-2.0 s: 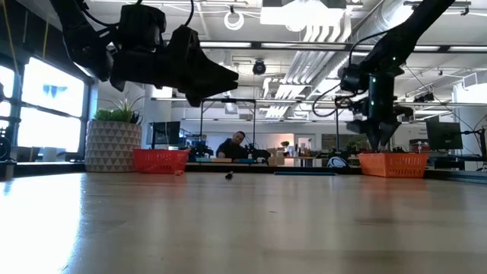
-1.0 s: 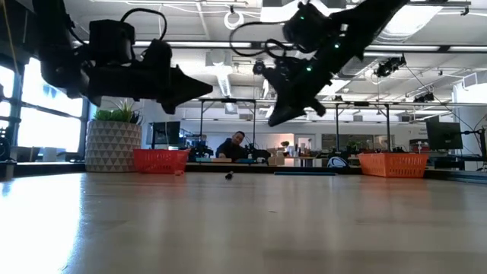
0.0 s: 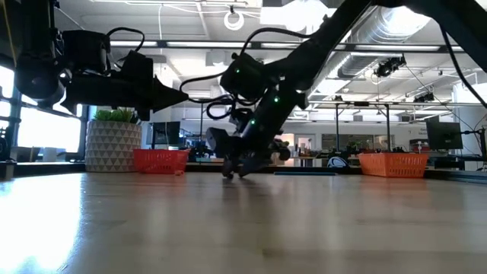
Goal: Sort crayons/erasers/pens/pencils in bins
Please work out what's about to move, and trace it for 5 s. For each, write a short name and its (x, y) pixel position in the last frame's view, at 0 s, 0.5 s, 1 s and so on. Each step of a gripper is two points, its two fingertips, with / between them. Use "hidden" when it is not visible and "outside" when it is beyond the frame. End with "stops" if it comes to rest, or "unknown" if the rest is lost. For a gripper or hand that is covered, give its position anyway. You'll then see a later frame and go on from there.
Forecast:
black pen: (229, 176) (245, 157) (262, 138) (275, 123) hidden hidden hidden hidden hidden hidden hidden
robot's left gripper: (187, 94)/(187, 94) (187, 94)/(187, 94) (188, 94)/(188, 94) (188, 95)/(188, 95) (194, 88)/(194, 88) (196, 92)/(196, 92) (200, 86)/(200, 86) (207, 77)/(207, 77) (207, 77)/(207, 77) (207, 77)/(207, 77) (208, 81)/(208, 81)
robot's right gripper: (226, 177)/(240, 178) (246, 180)/(248, 180) (265, 160)/(267, 160) (298, 111)/(300, 111) (370, 60)/(372, 62) outside outside outside outside outside outside

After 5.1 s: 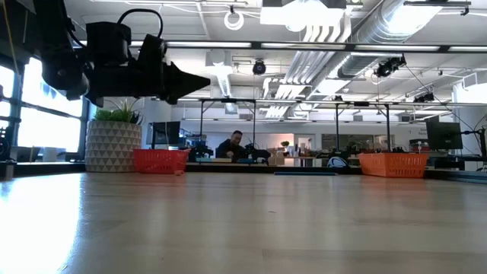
blue pencil: (305, 174) (305, 174) (305, 174) (305, 174) (305, 174) (305, 174) (305, 173) (300, 166) (271, 155) (224, 166) (194, 175)
robot's left gripper: (209, 80)/(209, 80) (212, 88)/(212, 88) (211, 100)/(211, 100) (210, 104)/(210, 104) (209, 107)/(209, 107) (212, 103)/(212, 103) (212, 104)/(212, 104) (208, 113)/(208, 113) (195, 135)/(195, 135) (190, 144)/(190, 144) (190, 145)/(190, 145)
robot's right gripper: outside (323, 94)/(323, 94) (309, 124)/(309, 124) (306, 150)/(305, 149) (310, 169)/(309, 168) (311, 177)/(310, 176) (310, 178)/(309, 178) (307, 166)/(307, 166) (279, 152)/(279, 152) (215, 161)/(214, 161) (208, 180)/(207, 179)

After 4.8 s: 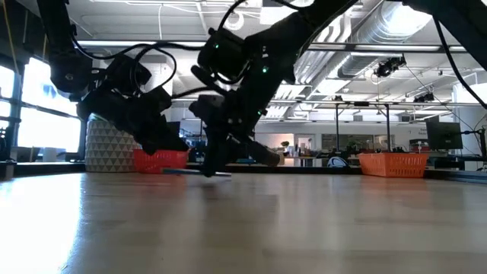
blue pencil: (196, 173) (192, 179) (193, 179) (193, 179) (193, 179) (194, 179) (196, 168) (192, 168) (186, 172) (183, 172) (179, 173)
robot's left gripper: (190, 145)/(190, 145) (191, 145)/(191, 145) (200, 143)/(200, 143) (201, 152)/(201, 152) (202, 155)/(206, 155) (199, 177)/(203, 177) (199, 176)/(199, 176) (199, 123)/(199, 123) (204, 119)/(205, 119) (170, 145)/(172, 145) (164, 156)/(169, 156)
robot's right gripper: (206, 172)/(206, 172) (209, 180)/(203, 172) (251, 133)/(250, 132) (289, 115)/(289, 115) (305, 111)/(305, 111) (304, 113)/(304, 113) (304, 113)/(304, 113) (305, 114)/(305, 114) (304, 113)/(304, 113) stops

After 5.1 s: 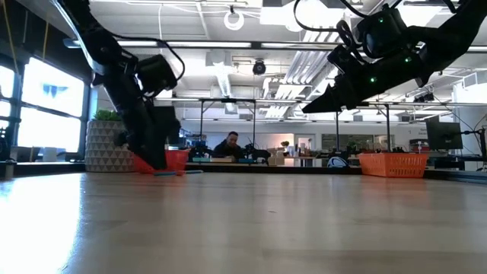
blue pencil: (178, 173) (177, 173) (169, 168) (177, 168) (182, 172) (180, 173) (180, 173) (186, 174) (179, 176) (164, 178) (168, 179)
small orange eraser: (180, 173) (180, 173) (188, 174) (191, 174) (191, 174) (191, 174) (191, 174) (191, 174) (188, 175) (184, 177) (184, 177)
robot's left gripper: (162, 162)/(167, 162) (162, 171)/(166, 171) (157, 176)/(157, 176) (161, 151)/(161, 151) (171, 139)/(171, 139) (155, 162)/(159, 163) (153, 168)/(157, 169) (159, 175)/(160, 175) (154, 174)/(154, 174) (133, 177)/(133, 177) (174, 141)/(177, 137)

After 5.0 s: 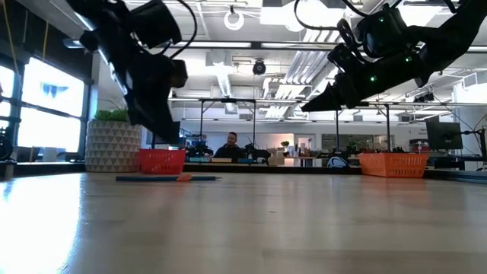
robot's left gripper: (174, 141)/(177, 137) (177, 170)/(179, 170) (173, 178)/(174, 178) (171, 176)/(171, 176) (177, 154)/(177, 154) (181, 152)/(182, 152) (202, 144)/(203, 145) (203, 160)/(203, 161) (200, 165)/(200, 167) (197, 171)/(197, 171) (205, 164)/(205, 164)

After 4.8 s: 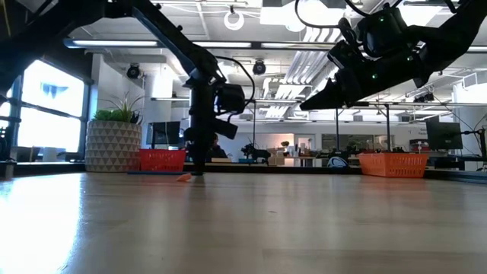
blue pencil: (165, 173) (180, 167) (190, 158) (186, 141) (176, 122) (170, 140) (167, 148) (162, 159) stops
robot's left gripper: (199, 170)/(199, 170) (212, 155)/(212, 155) (222, 137)/(222, 137) (213, 112)/(213, 112) (195, 95)/(195, 95) (185, 115)/(185, 115) (184, 126)/(184, 126) (177, 124)/(181, 123) (211, 95)/(211, 95) (214, 124)/(214, 124) (196, 154)/(199, 153)

